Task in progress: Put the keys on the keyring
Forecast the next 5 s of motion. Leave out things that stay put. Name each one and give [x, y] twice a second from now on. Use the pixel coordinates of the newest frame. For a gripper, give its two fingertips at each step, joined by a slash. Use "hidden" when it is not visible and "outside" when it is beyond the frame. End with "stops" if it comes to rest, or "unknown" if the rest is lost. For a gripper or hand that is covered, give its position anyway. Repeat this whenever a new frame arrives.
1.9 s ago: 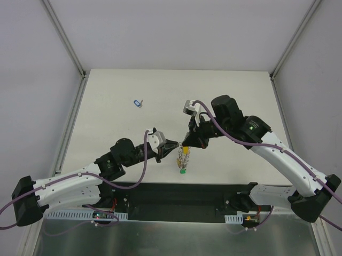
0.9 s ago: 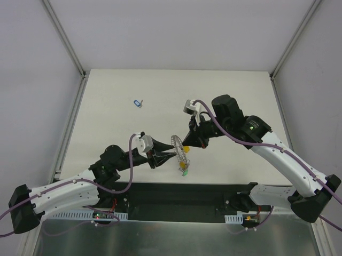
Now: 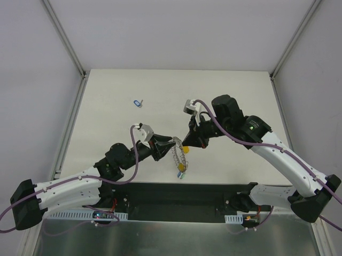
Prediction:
robot's left gripper: [172, 137]/[175, 141] [174, 144]/[176, 148] [181, 147]/[182, 150] [181, 144]/[183, 150] [177, 145]/[179, 150] [180, 147]/[182, 151] [181, 148]/[182, 151] [182, 148]/[183, 151] stops

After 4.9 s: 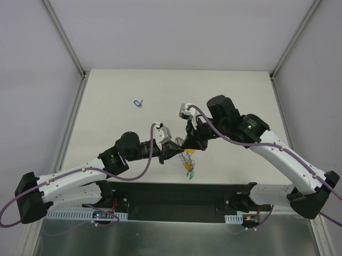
metal keyring disc with tagged keys: [185, 155] [180, 155] [176, 156] [175, 160] stops
key with solid yellow tag: [189, 150] [186, 150] [184, 150] [182, 153] [182, 154] [184, 155] [184, 156] [184, 156] [184, 156] stops
robot's left gripper: [185, 148]/[185, 149] [180, 149]/[180, 149] [178, 149]/[178, 150] [175, 149]/[175, 149] [174, 144]/[177, 147] [175, 147]/[179, 154] [173, 142]/[181, 157] [175, 141]/[182, 157] [181, 143]/[185, 155] [183, 147]/[186, 154] [183, 149]/[185, 152]
robot's right gripper: [182, 147]/[182, 147] [179, 148]/[179, 148] [178, 146]/[178, 146] [177, 153]/[177, 153] [179, 148]/[179, 148] [181, 148]/[181, 148] [181, 149]/[181, 149] stops

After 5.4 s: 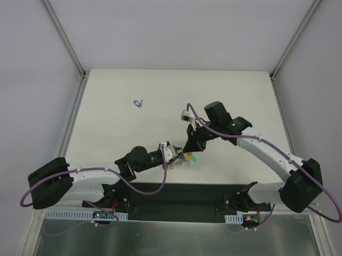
robot's left gripper: [183, 148]/[184, 152] [182, 149]/[184, 153] [183, 148]/[184, 151] [182, 147]/[184, 150] [178, 142]/[183, 154] [182, 147]/[185, 157] [185, 152]/[185, 153] [185, 152]/[185, 153] [186, 154]/[186, 155] [187, 157]/[187, 157] [180, 139]/[185, 153]

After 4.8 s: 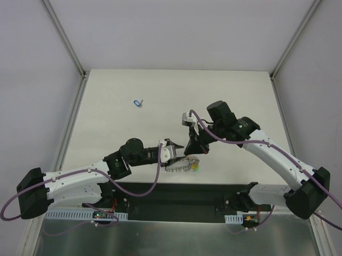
metal keyring disc with tagged keys: [182, 164] [182, 163] [181, 160] [180, 159] [180, 160] [182, 162] [183, 163] [189, 152] [192, 139] [188, 145] [183, 152]
key with solid yellow tag: [191, 157] [190, 155] [191, 155] [192, 157] [191, 158] [192, 157] [192, 157] [196, 147] [197, 140] [185, 154] [176, 168]
robot's left gripper: [185, 148]/[187, 156] [175, 137]/[183, 153] [176, 143]/[185, 160] [180, 141]/[189, 159] [182, 141]/[189, 152] [186, 153]/[186, 154] [188, 156]/[188, 157] [178, 137]/[184, 152] [154, 120]/[169, 134] [129, 136]/[147, 142] [124, 146]/[142, 149]
robot's right gripper: [185, 153]/[185, 153] [184, 150]/[184, 150] [184, 148]/[184, 147] [183, 147]/[183, 147] [183, 148]/[183, 148] [186, 146]/[186, 146] [185, 151]/[185, 151] [193, 141]/[193, 141] [196, 126]/[196, 126] [178, 152]/[178, 152] [166, 153]/[177, 148]

